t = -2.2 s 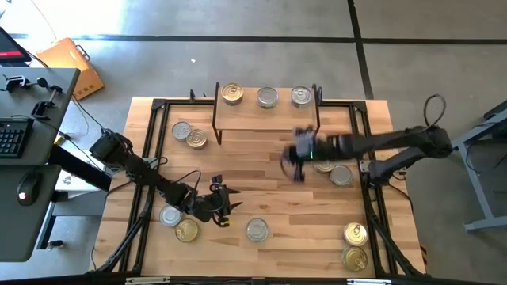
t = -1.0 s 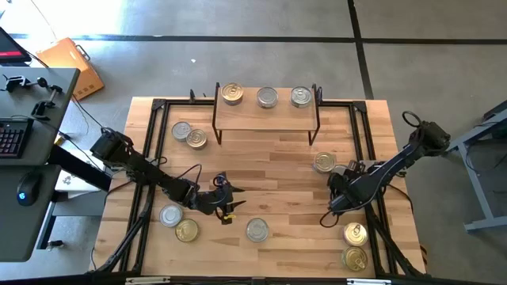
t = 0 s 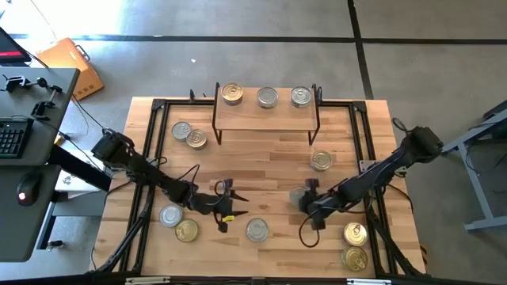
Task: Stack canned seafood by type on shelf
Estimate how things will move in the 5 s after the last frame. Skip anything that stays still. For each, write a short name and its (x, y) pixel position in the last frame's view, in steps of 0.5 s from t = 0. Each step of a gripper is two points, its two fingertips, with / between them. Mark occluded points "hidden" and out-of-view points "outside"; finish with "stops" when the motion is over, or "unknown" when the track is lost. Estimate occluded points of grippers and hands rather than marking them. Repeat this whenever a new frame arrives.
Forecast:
silver can: (299, 198) (290, 198) (280, 198) (273, 198) (274, 197) (275, 196) (276, 196) (278, 196) (274, 172) (270, 147) (266, 122)
robot's left gripper: (250, 202)/(249, 211) (267, 206)/(264, 214) (271, 202)/(268, 210) (268, 200)/(265, 208) (268, 200)/(265, 207) (269, 200)/(269, 200) (275, 205)/(275, 205) (278, 204)/(278, 204) (271, 204)/(271, 204) (250, 199)/(250, 199) (248, 201)/(248, 202)
robot's right gripper: (302, 210)/(301, 203) (281, 210)/(281, 210) (273, 209)/(273, 209) (268, 202)/(268, 202) (275, 206)/(274, 203) (283, 218)/(281, 207) (285, 213)/(282, 201) (284, 206)/(281, 196) (278, 205)/(278, 199) (265, 166)/(265, 161) (268, 127)/(267, 122)

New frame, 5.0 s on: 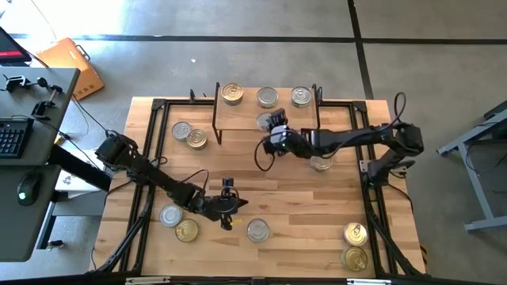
robot's left gripper: (248, 201)/(248, 202) (248, 201)/(248, 201) (248, 201)/(248, 201) (247, 202)/(247, 202) (230, 185)/(230, 185) (209, 158)/(209, 158) (199, 143)/(203, 149) (196, 140)/(201, 146) (196, 140)/(201, 146) (199, 142)/(203, 147) (203, 156)/(204, 156)
robot's right gripper: (268, 127)/(267, 122) (268, 129)/(267, 118) (265, 128)/(264, 115) (252, 152)/(252, 138) (256, 198)/(256, 184) (264, 202)/(265, 188) stops

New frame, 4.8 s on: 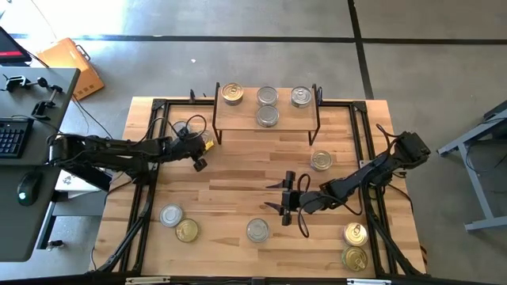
gold can with purple label: (202, 139) (203, 155) (209, 166) (215, 165) (218, 164) (222, 165) (233, 172) (240, 174) (241, 172) (242, 171) (243, 177)
robot's left gripper: (203, 150)/(204, 152) (203, 168)/(203, 168) (211, 175)/(211, 175) (216, 163)/(218, 170) (209, 151)/(215, 165) (218, 161)/(220, 174) (228, 171)/(230, 178) (236, 171)/(235, 175) (236, 171)/(234, 174) (236, 171)/(234, 175) (231, 155)/(229, 174)
robot's right gripper: (265, 202)/(266, 188) (265, 205)/(266, 191) (265, 205)/(266, 191) (265, 205)/(266, 191) (265, 208)/(265, 194) (265, 212)/(264, 197) (262, 214)/(260, 201) (253, 194)/(252, 189) (245, 181)/(243, 180) (243, 177)/(241, 175) (246, 192)/(245, 185)

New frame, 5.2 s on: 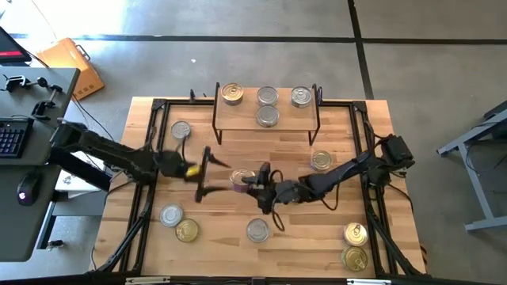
gold can with purple label: (242, 180) (240, 180) (240, 181) (234, 181) (232, 140) (231, 115) stops
robot's left gripper: (231, 169)/(228, 189) (237, 172)/(236, 190) (240, 176)/(240, 188) (234, 177)/(233, 186) (235, 139)/(236, 148) (228, 111)/(230, 119) (231, 112)/(232, 121) (231, 115)/(232, 130) (230, 110)/(232, 125) (234, 131)/(238, 148) (229, 176)/(230, 194)
robot's right gripper: (244, 190)/(243, 182) (241, 187)/(240, 177) (242, 189)/(241, 179) (250, 194)/(249, 177) (266, 204)/(269, 187) stops

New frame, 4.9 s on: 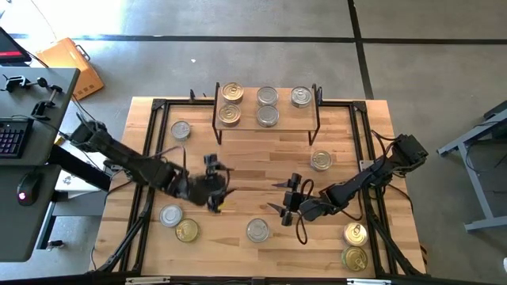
silver can: (257, 230) (257, 230) (258, 229) (259, 228) (256, 221) (252, 216) (251, 215) (250, 214) (246, 209) stops
robot's left gripper: (234, 170)/(235, 188) (218, 190)/(222, 207) (244, 209)/(244, 226) (252, 210)/(250, 227) (256, 213)/(253, 230) (249, 205)/(247, 221) (250, 200)/(250, 216) (248, 205)/(246, 220) (245, 201)/(241, 217) (243, 201)/(239, 217) (239, 199)/(236, 215)
robot's right gripper: (268, 203)/(271, 186) (265, 215)/(265, 197) (274, 250)/(265, 234) (264, 218)/(263, 208) (268, 235)/(264, 226) (263, 221)/(261, 212) (258, 231)/(254, 221) (251, 221)/(250, 218) (250, 217)/(249, 215) stops

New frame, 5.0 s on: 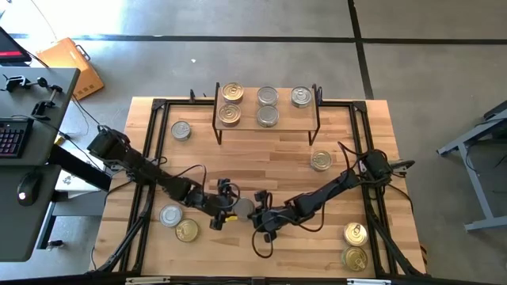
silver can: (243, 209) (245, 211) (246, 211) (246, 210) (245, 209) (242, 208) (245, 208) (262, 194) (264, 141) (265, 98) (265, 98)
robot's left gripper: (239, 199)/(236, 215) (239, 198)/(236, 214) (245, 199)/(243, 210) (245, 198)/(245, 199) (242, 198)/(242, 198) (241, 196)/(241, 196) (242, 196)/(242, 196) (233, 183)/(233, 183) stops
robot's right gripper: (249, 216)/(249, 216) (256, 228)/(252, 219) (257, 227)/(252, 215) (257, 227)/(252, 216) (255, 223)/(250, 211) (251, 218)/(247, 207) (245, 208)/(244, 202) (264, 194)/(264, 188) (266, 116)/(267, 109) (269, 97)/(270, 90) (269, 101)/(270, 87)

